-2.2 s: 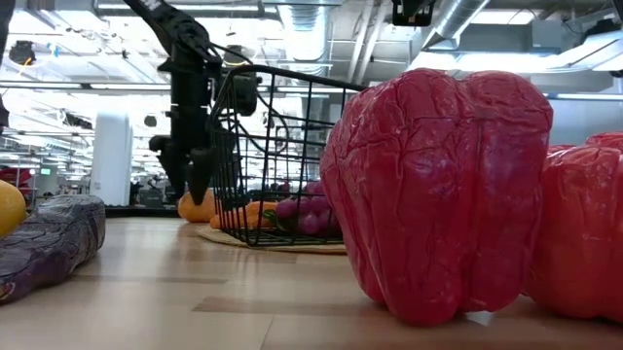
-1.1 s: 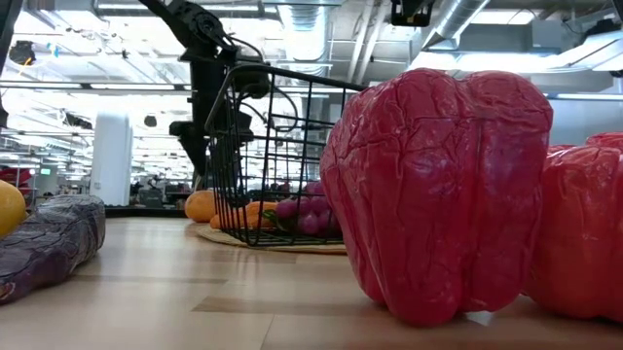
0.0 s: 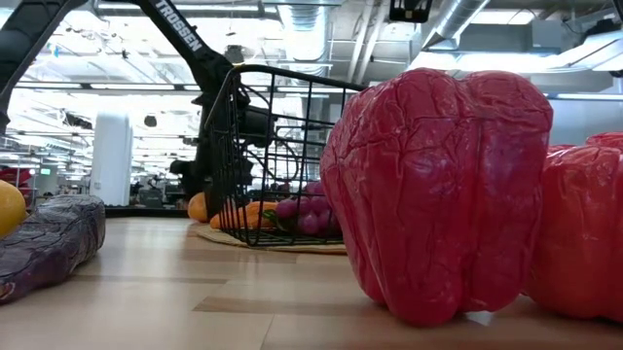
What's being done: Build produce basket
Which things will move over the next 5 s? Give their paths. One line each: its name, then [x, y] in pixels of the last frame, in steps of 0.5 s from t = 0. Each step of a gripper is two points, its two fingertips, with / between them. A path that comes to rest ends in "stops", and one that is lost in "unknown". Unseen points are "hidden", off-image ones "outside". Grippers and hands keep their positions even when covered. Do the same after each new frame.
orange toy vegetable: [207, 207] [214, 161] [221, 115] [245, 38] [292, 43] [317, 104] [299, 117] [298, 150] [296, 183] [294, 209] [294, 209]
robot's left gripper: [198, 216]/[212, 222] [201, 212]/[210, 216] [212, 128]/[223, 126] [237, 48]/[240, 31] [322, 60]/[326, 38] [313, 137]/[313, 121] [294, 145]/[284, 127] [292, 150]/[281, 132] [302, 156]/[289, 140] [331, 86]/[332, 79] [252, 65]/[252, 65]
robot's right gripper: [415, 3]/[411, 27] [415, 9]/[412, 28] [397, 66]/[397, 67] [417, 103]/[417, 103] [419, 105]/[420, 105] [416, 103]/[416, 103] [415, 103]/[416, 103] [415, 103]/[416, 103] [415, 103]/[416, 103] [420, 105]/[420, 105] [431, 87]/[431, 87]

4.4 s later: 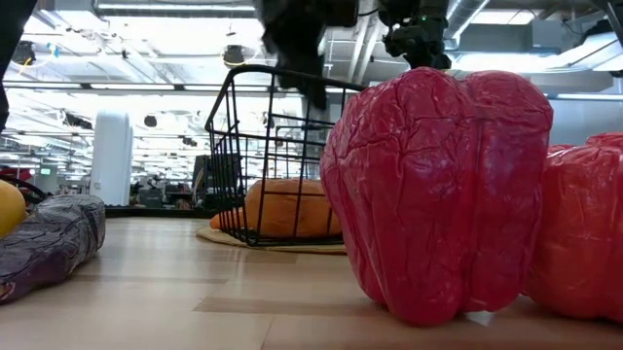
robot's left gripper: [324, 109]/[324, 100] [257, 64]/[257, 64] [225, 46]/[225, 46] [195, 28]/[195, 28] [185, 37]/[185, 37] [195, 33]/[195, 33] [200, 30]/[200, 30] stops
robot's right gripper: [418, 104]/[418, 104] [425, 96]/[426, 96] [468, 31]/[469, 32] [579, 26]/[580, 27] outside outside outside outside outside outside outside

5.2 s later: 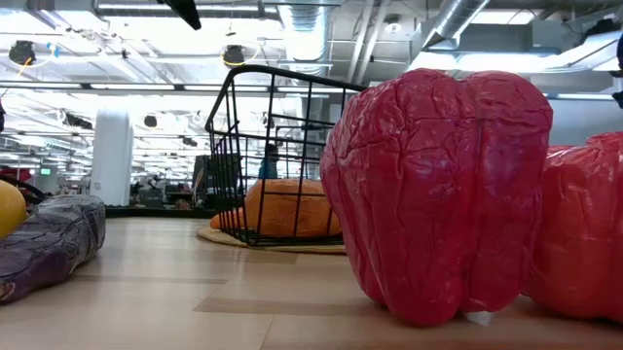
dark green avocado: hidden hidden hidden hidden hidden [609, 95] [529, 20] hidden hidden hidden hidden
robot's right gripper: outside outside outside outside outside outside [533, 18]/[546, 26] outside outside [346, 59]/[352, 65] [320, 175]/[326, 178]

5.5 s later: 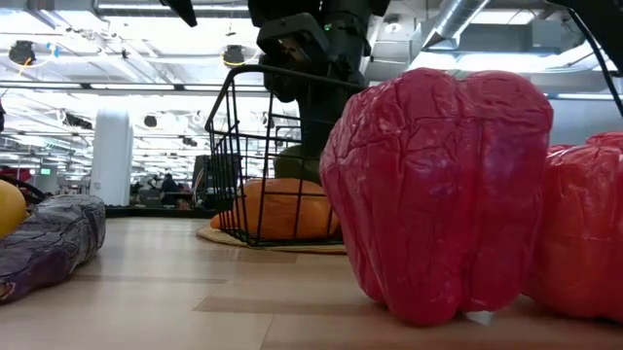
dark green avocado: [305, 167] [288, 175] [266, 187] stops
robot's right gripper: [318, 184]/[326, 188] [310, 163]/[337, 179] [350, 70]/[376, 99] [509, 19]/[551, 44] [621, 54]/outside outside outside outside outside outside outside

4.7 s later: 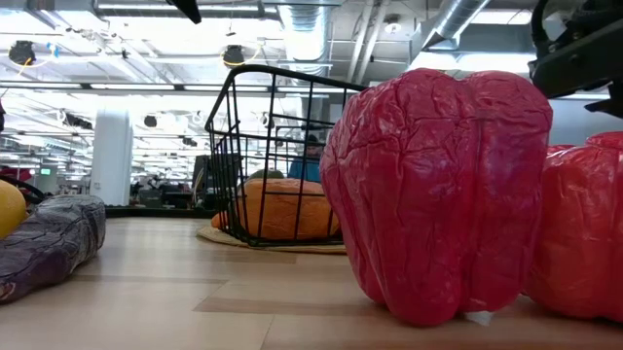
robot's right gripper: outside outside outside outside outside outside outside outside outside [610, 212]/outside [431, 34]/[465, 44]

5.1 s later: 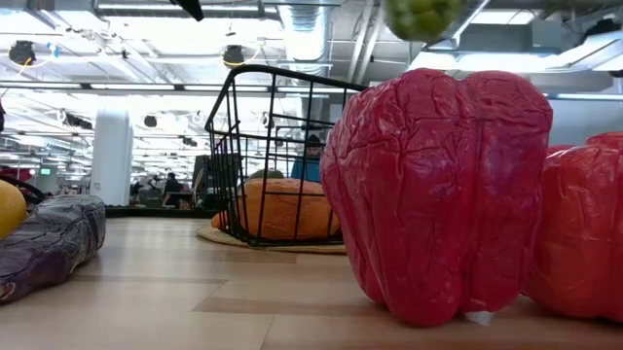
green grape bunch: [422, 10] [363, 50] hidden hidden hidden hidden hidden hidden hidden hidden hidden
robot's right gripper: [407, 25]/[438, 37] [352, 74]/[372, 79] [378, 155]/[395, 160] [375, 183]/[393, 187] [364, 175]/[410, 184] [352, 103]/[389, 122] [416, 106]/[446, 109] [396, 100]/[422, 99] [437, 116]/[462, 113] [428, 175]/[453, 173] [422, 195]/[451, 195]

